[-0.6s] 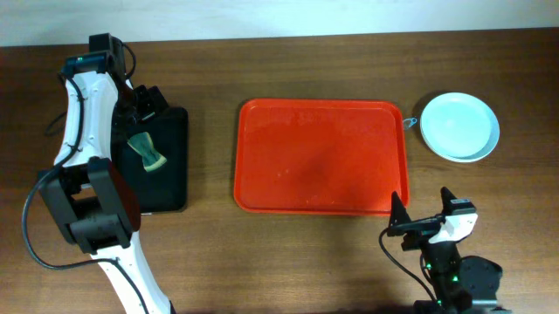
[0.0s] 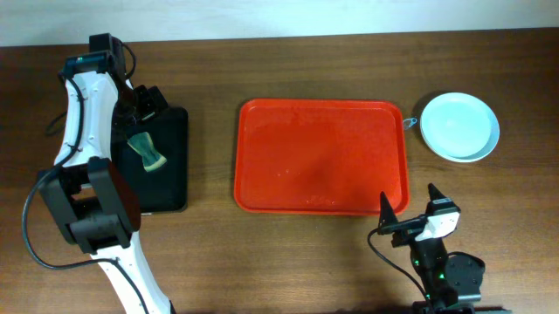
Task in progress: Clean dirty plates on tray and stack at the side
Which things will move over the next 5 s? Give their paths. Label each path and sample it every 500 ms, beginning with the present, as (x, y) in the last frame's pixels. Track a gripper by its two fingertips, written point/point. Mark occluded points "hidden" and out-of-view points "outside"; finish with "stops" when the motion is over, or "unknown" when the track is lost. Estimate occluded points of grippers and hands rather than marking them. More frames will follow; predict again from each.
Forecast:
robot's left gripper: (130, 137)/(165, 116) (130, 137)/(165, 116) (130, 137)/(165, 116) (129, 139)/(165, 118) (102, 106)/(153, 84) (97, 190)/(150, 172) (110, 202)/(158, 187) (122, 199)/(168, 188) (134, 202)/(182, 197) stops

